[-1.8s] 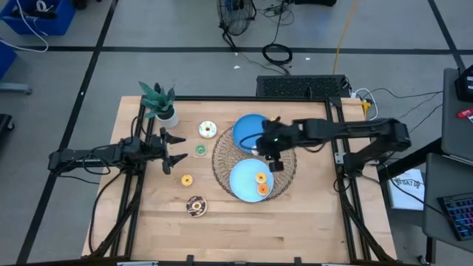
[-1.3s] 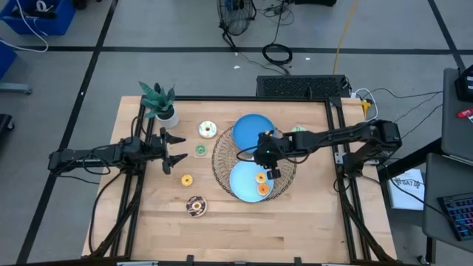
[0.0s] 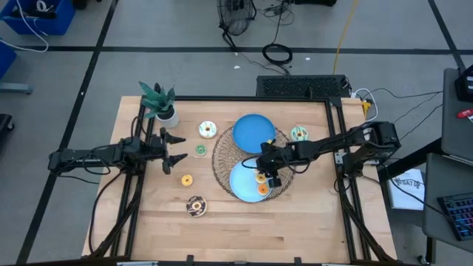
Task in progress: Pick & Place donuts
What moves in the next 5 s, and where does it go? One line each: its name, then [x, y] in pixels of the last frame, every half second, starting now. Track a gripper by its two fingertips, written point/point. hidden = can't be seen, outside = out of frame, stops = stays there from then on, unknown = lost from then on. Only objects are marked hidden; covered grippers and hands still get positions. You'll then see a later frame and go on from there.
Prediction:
robot's right gripper: [257, 172]/[256, 166] [255, 172]/[254, 166] [256, 172]/[255, 166] [256, 172]/[255, 165] [256, 172]/[255, 161] [257, 171]/[255, 160] [263, 165]/[262, 154] [285, 139]/[291, 130] [295, 131]/[304, 122] [297, 140]/[305, 131] [298, 140]/[306, 131]

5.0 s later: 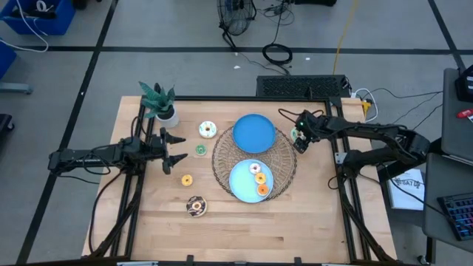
large mint green striped donut: [299, 134] [299, 134] [299, 134] [299, 134] [290, 131] [281, 128] [274, 128] [267, 130] [261, 132] stops
robot's right gripper: [298, 140]/[306, 131] [296, 141]/[304, 133] [297, 139]/[302, 134] [298, 138]/[301, 135] [294, 133]/[298, 130] [285, 130]/[287, 127] [275, 132]/[276, 128] [270, 128]/[272, 123] [264, 135]/[265, 131] stops

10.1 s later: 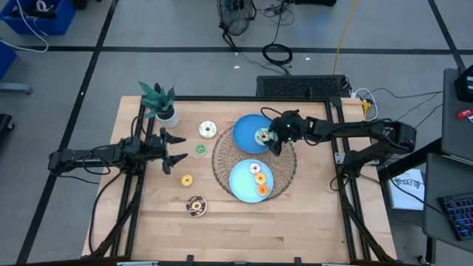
robot's left gripper: [187, 140]/[188, 154] [187, 140]/[188, 154] [187, 140]/[188, 154] [187, 140]/[188, 154] [187, 140]/[188, 154] [187, 140]/[188, 154] [187, 140]/[188, 154] [187, 140]/[188, 154] [186, 138]/[188, 152] [185, 135]/[188, 148] [183, 125]/[191, 134]
robot's right gripper: [262, 141]/[267, 130] [270, 144]/[274, 132] [283, 146]/[286, 133] [293, 148]/[296, 135] [299, 149]/[301, 136] stops

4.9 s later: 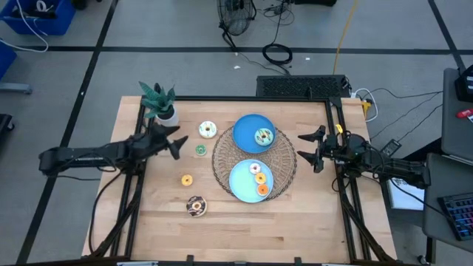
large white sprinkled donut: [208, 129] [208, 129] [208, 129] [208, 129] [211, 128] [223, 120] [243, 115] [254, 117] [257, 121] stops
robot's left gripper: [181, 127]/[189, 136] [193, 122]/[200, 134] [200, 124]/[206, 135] [202, 127]/[207, 138] [204, 129]/[207, 134] [212, 121]/[215, 126] [238, 113]/[240, 119] [252, 119]/[254, 125] [252, 120]/[254, 125] stops

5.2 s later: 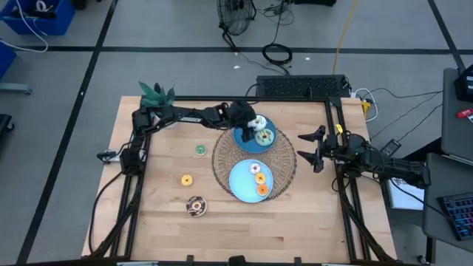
robot's left gripper: [250, 116]/[255, 127] [239, 116]/[241, 129] [204, 150]/[208, 163] [199, 186]/[200, 201] [189, 204]/[190, 217] [194, 208]/[196, 220] [190, 201]/[193, 213] [187, 199]/[189, 216] [189, 198]/[191, 213] [195, 202]/[197, 218] [195, 200]/[200, 215]

